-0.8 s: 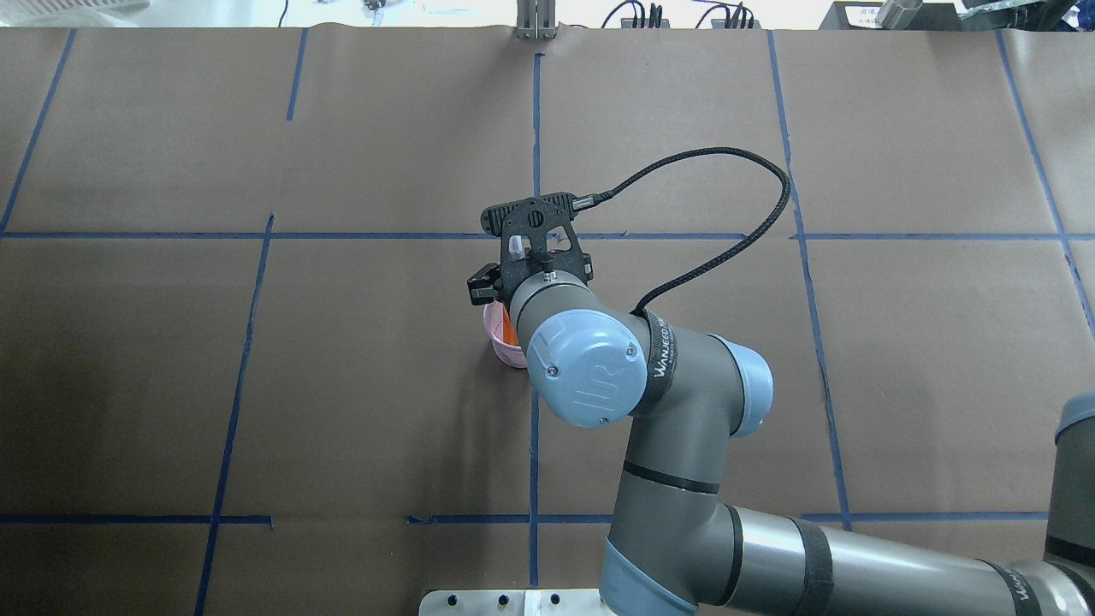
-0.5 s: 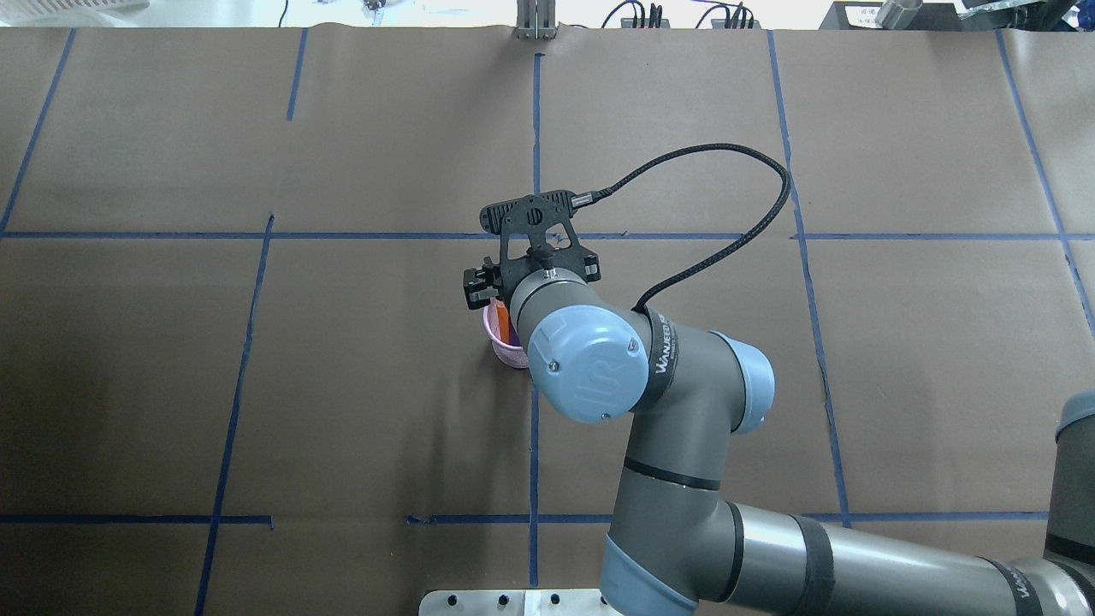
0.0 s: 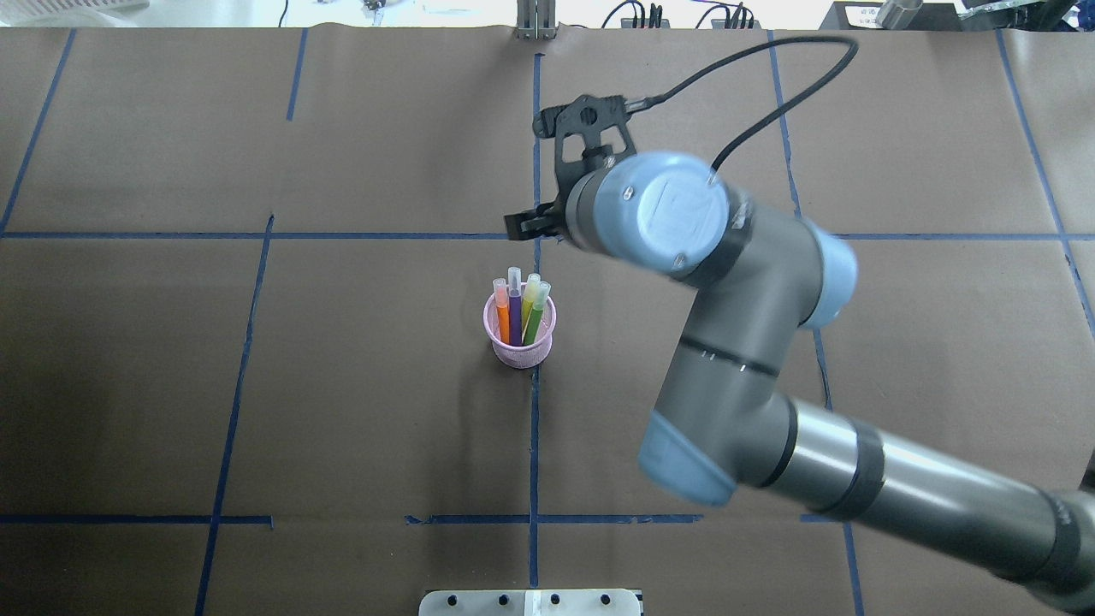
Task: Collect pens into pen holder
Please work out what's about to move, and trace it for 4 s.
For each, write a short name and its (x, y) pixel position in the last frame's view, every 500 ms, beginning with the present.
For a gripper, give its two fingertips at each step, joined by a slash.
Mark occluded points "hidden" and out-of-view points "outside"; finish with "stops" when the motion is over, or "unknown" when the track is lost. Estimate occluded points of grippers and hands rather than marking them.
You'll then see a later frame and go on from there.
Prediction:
robot's right gripper: (530, 223)/(600, 208) (637, 174)/(705, 158) (736, 150)/(801, 138) (889, 145)/(948, 132) (1066, 173)/outside outside outside outside outside

